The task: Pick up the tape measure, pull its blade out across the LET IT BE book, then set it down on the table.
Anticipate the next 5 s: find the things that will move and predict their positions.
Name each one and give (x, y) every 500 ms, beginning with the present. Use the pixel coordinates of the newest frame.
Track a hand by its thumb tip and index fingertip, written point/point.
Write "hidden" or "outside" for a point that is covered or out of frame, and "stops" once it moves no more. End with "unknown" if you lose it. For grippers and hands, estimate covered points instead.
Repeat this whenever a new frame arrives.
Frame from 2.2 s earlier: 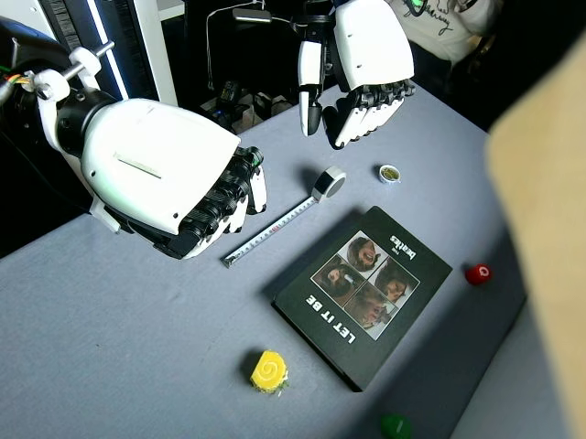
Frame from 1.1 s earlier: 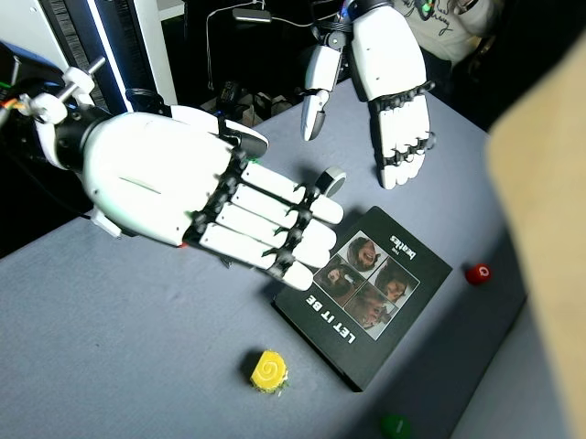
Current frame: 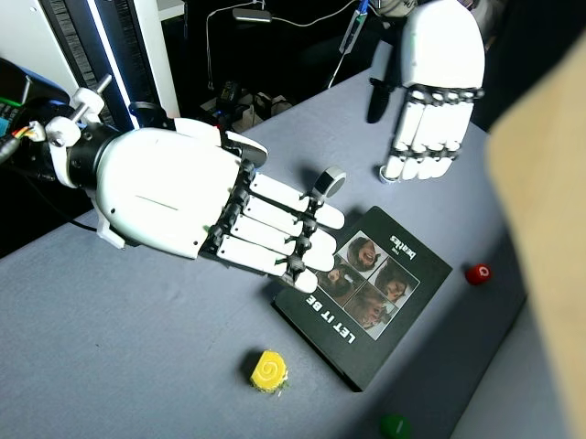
right robot hand: (372, 120)/(389, 177) (372, 118)/(425, 161) (349, 127)/(386, 177) (317, 134)/(340, 181) (309, 144)/(330, 191) (319, 153)/(350, 192) (317, 155)/(355, 188) (308, 157)/(343, 189) (314, 163)/(349, 193) (314, 166)/(348, 196) (320, 168)/(353, 196)

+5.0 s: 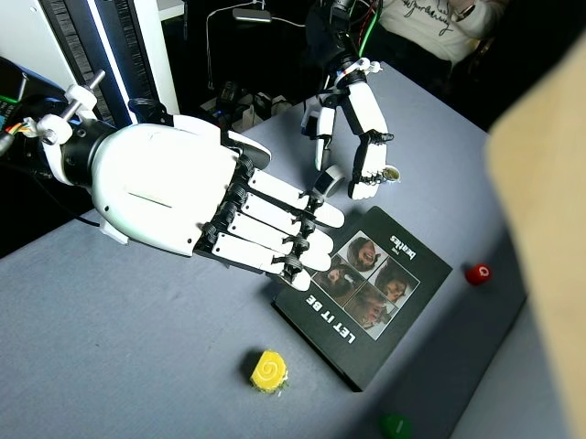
white tape measure: (329, 184) (328, 183) (328, 183) (327, 182) (322, 177) (318, 177) (339, 178) (366, 180) (388, 183) (402, 183) (407, 184)
left robot hand: (267, 159)/(340, 220) (267, 159)/(339, 220) (267, 159)/(340, 220) (267, 159)/(341, 220) (267, 159)/(338, 221) (267, 157)/(336, 218) (285, 180)/(352, 231) (309, 210)/(371, 247) (307, 234)/(347, 252) (310, 248)/(352, 257) (317, 259)/(360, 268)
right robot hand: (320, 168)/(353, 196) (317, 168)/(350, 196) (315, 168)/(347, 195) (313, 167)/(344, 195) (313, 169)/(332, 190) (310, 171)/(326, 190) (329, 173)/(348, 193) (355, 174)/(377, 196) (375, 177)/(400, 199) (388, 178)/(414, 200) (393, 179)/(419, 202)

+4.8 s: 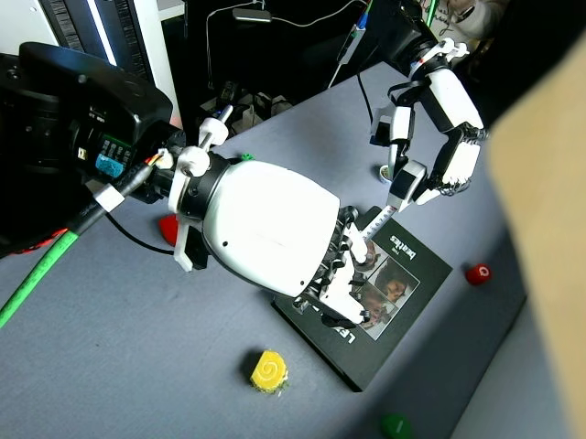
left robot hand: (316, 256)/(359, 264) (318, 264)/(362, 273) (320, 273)/(365, 282) (315, 280)/(359, 295) (314, 284)/(358, 301) (315, 288)/(359, 307) (315, 289)/(358, 309) (314, 290)/(357, 311) (314, 294)/(348, 310) stops

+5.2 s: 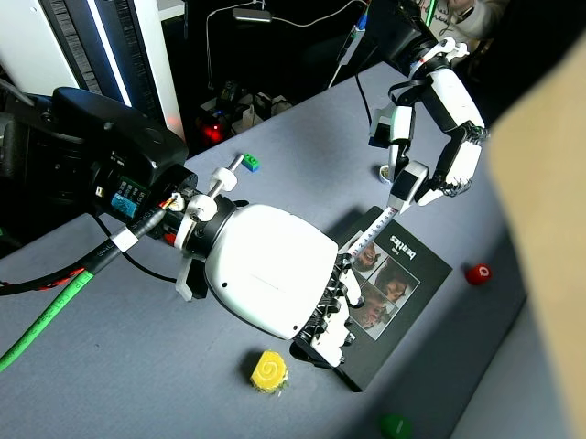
left robot hand: (316, 293)/(349, 305) (314, 291)/(353, 307) (315, 289)/(359, 307) (319, 286)/(364, 305) (315, 289)/(359, 307) (313, 290)/(355, 307) (313, 290)/(354, 308) (313, 292)/(349, 308) (308, 295)/(340, 309) (300, 298)/(330, 313) (291, 301)/(320, 316)

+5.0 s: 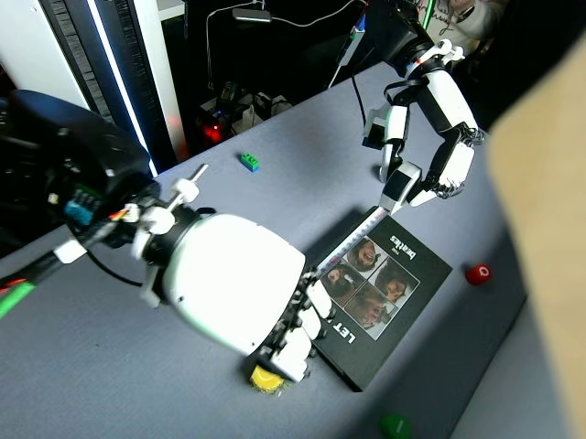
white tape measure: (400, 187) (400, 187) (400, 187) (400, 187) (400, 187) (400, 187) (400, 187) (401, 187) (403, 187) (405, 186) (413, 188)
left robot hand: (291, 301)/(320, 316) (269, 323)/(299, 344) (255, 339)/(286, 361) (246, 348)/(278, 370) (238, 356)/(271, 378) (234, 360)/(266, 381) (229, 363)/(261, 384) (226, 375)/(262, 407) (241, 338)/(292, 412) (269, 242)/(339, 355) (278, 188)/(350, 286)
right robot hand: (385, 178)/(413, 203) (385, 179)/(413, 203) (385, 179)/(413, 204) (385, 179)/(413, 204) (385, 179)/(413, 204) (385, 179)/(413, 204) (385, 179)/(413, 204) (386, 179)/(415, 203) (388, 179)/(416, 203) (391, 179)/(418, 203) (399, 181)/(425, 204)

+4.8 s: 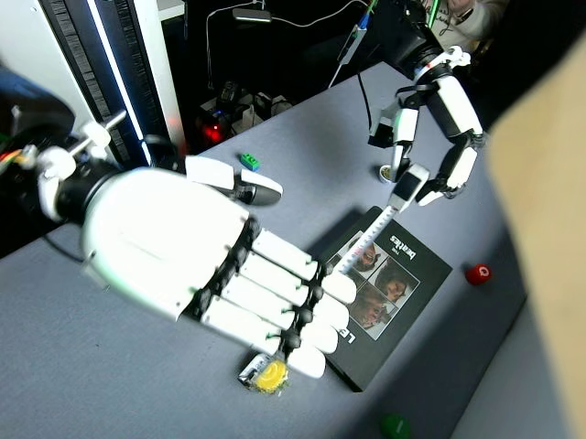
white tape measure: (409, 186) (418, 192) (427, 196) (434, 197) (436, 197) (444, 198) (445, 198) (438, 198) (428, 198) (430, 190) (400, 166)
left robot hand: (277, 194)/(352, 294) (278, 179)/(347, 274) (278, 169)/(345, 258) (278, 167)/(347, 252) (276, 171)/(344, 252) (276, 171)/(344, 250) (276, 171)/(344, 250) (276, 171)/(344, 250) (276, 171)/(344, 250) (276, 170)/(344, 248) (276, 167)/(347, 242)
right robot hand: (395, 179)/(421, 202) (405, 184)/(430, 207) (415, 188)/(438, 211) (422, 189)/(444, 211) (425, 190)/(446, 212) (432, 190)/(454, 212) (433, 190)/(455, 211) (426, 190)/(448, 211) (417, 191)/(438, 212) (420, 183)/(442, 205) (392, 157)/(411, 182)

